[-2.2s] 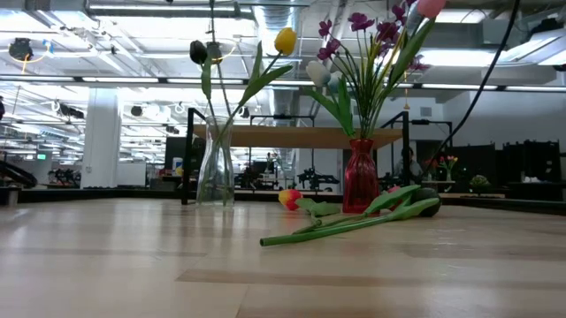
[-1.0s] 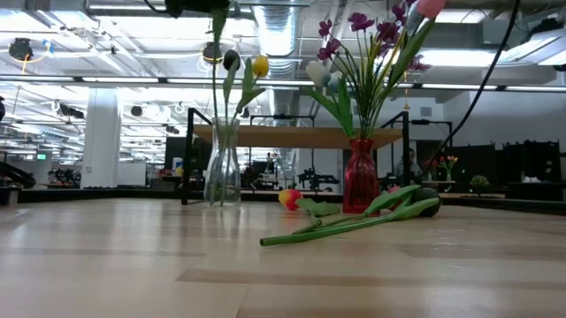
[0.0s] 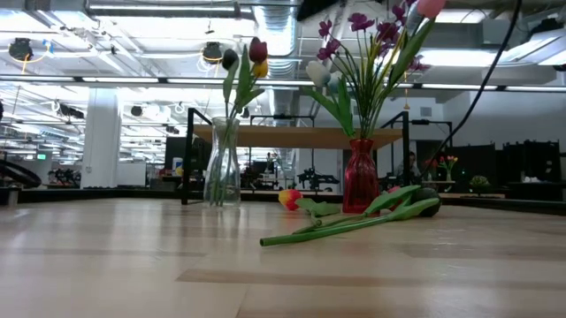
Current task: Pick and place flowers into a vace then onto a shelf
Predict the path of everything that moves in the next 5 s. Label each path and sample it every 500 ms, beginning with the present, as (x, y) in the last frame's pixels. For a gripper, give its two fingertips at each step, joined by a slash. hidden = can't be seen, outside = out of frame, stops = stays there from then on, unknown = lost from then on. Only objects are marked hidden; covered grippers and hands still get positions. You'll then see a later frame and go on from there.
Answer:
orange-yellow tulip: (308, 208) (308, 208) (308, 208) (308, 208) (308, 208) (308, 208) (286, 194) (247, 127) (221, 49) hidden hidden
deep pink tulip: (367, 212) (367, 212) (367, 212) (367, 212) (367, 212) (367, 212) (376, 211) (386, 210) stops
coral red tulip: (370, 215) (370, 215) (370, 215) (370, 215) (370, 215) (370, 215) (388, 214) (406, 214) stops
black tulip: (376, 219) (376, 219) (376, 219) (376, 219) (376, 219) (376, 219) (405, 221) (433, 223) stops
robot's right gripper: outside/(299, 18) (352, 106)/(369, 115) (285, 144)/(309, 154) (294, 204)/(319, 208) (302, 208)/(327, 211) (299, 236)/(323, 237) (326, 220)/(327, 220) (315, 120)/(316, 120) outside outside outside

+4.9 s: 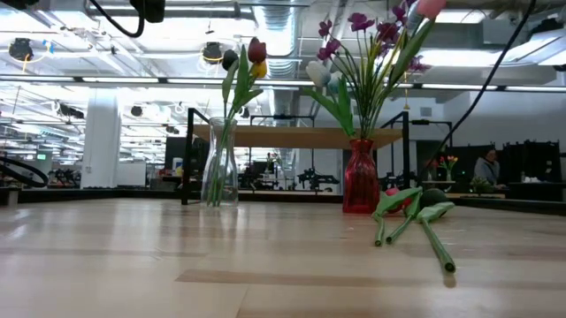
orange-yellow tulip: hidden hidden (398, 3) hidden (49, 201) (71, 209) (93, 217) (93, 217) (108, 216) (132, 215) (243, 109)
robot's right gripper: outside outside outside outside outside outside (218, 36)/(218, 36) (170, 114)/(173, 116) (153, 203)/(159, 201) (174, 245)/(174, 244) (197, 28)/(197, 28)

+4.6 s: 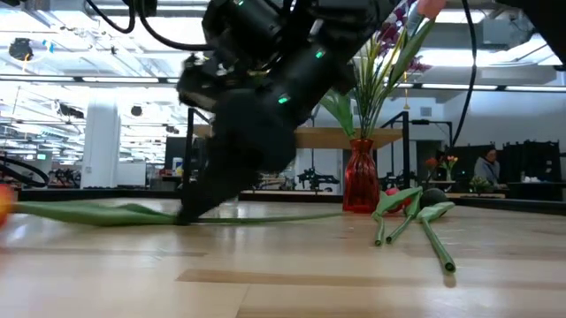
orange-yellow tulip: (137, 215) (270, 82) (357, 3) (340, 6) (310, 7) (302, 7) (290, 7) (278, 7) (232, 5) (203, 4) (200, 8)
robot's right gripper: (189, 235)/(189, 235) outside outside outside outside outside outside outside outside outside (261, 47)/(263, 53)

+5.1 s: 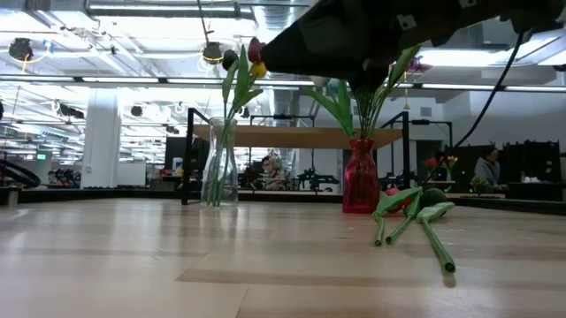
orange-yellow tulip: (200, 9) (213, 49) (216, 62) (233, 96) (243, 99) (248, 95) stops
deep pink tulip: (386, 210) (386, 210) (386, 210) (386, 210) (386, 210) (386, 210) (386, 210) (390, 214) (395, 218) (400, 222) (424, 226)
coral red tulip: (406, 214) (406, 214) (406, 214) (406, 214) (406, 214) (406, 214) (406, 214) (413, 216) (420, 218) (427, 220) (441, 221)
black tulip: (433, 223) (433, 223) (433, 223) (433, 223) (433, 223) (433, 223) (433, 223) (439, 225) (445, 227) (451, 229) (478, 227)
red glass vase with mixed bouquet: (361, 177) (361, 177) (361, 177) (361, 177) (361, 177) (361, 177) (361, 177) (359, 177) (357, 177) (355, 177) (340, 177)
robot's left gripper: outside (223, 14)/(223, 14) (228, 23)/(229, 21) (223, 31)/(228, 22) outside outside outside outside stops
robot's right gripper: (264, 57)/(266, 63) (264, 56)/(265, 62) (264, 55)/(266, 62) (266, 56)/(268, 63) (331, 155)/(332, 161) (359, 178)/(364, 182) (374, 201)/(380, 204) (374, 213)/(380, 215) (386, 233)/(393, 234) (404, 237)/(404, 237) (416, 212)/(416, 212)

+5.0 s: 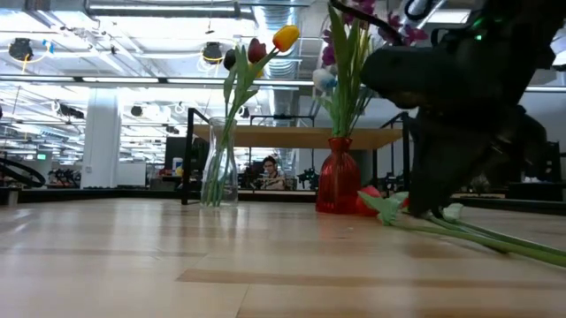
deep pink tulip: (424, 226) (424, 226) (424, 226) (424, 226) (424, 226) (424, 226) (422, 225) (412, 164) hidden hidden hidden
coral red tulip: (441, 221) (441, 221) (441, 221) (441, 221) (441, 221) (441, 221) (453, 220) (457, 219) stops
black tulip: (478, 227) (478, 227) (478, 227) (478, 227) (478, 227) (478, 227) (483, 220) (483, 215) stops
robot's right gripper: (416, 212)/(416, 212) (403, 176)/(403, 176) (396, 181)/(408, 184) (405, 199)/(422, 201) (406, 225)/(422, 228) (409, 226)/(425, 229) (427, 249)/(429, 249) (518, 202)/(518, 202) outside outside outside

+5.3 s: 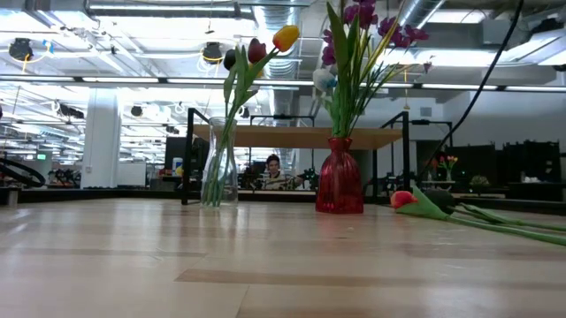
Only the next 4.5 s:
deep pink tulip: hidden hidden hidden hidden (206, 9) (210, 33) (211, 49) (223, 70) (236, 102) (236, 102)
robot's left gripper: outside outside outside outside outside outside (212, 6)/(212, 6) (212, 10)/(213, 2) (205, 18)/(207, 6) (199, 15)/(200, 1)

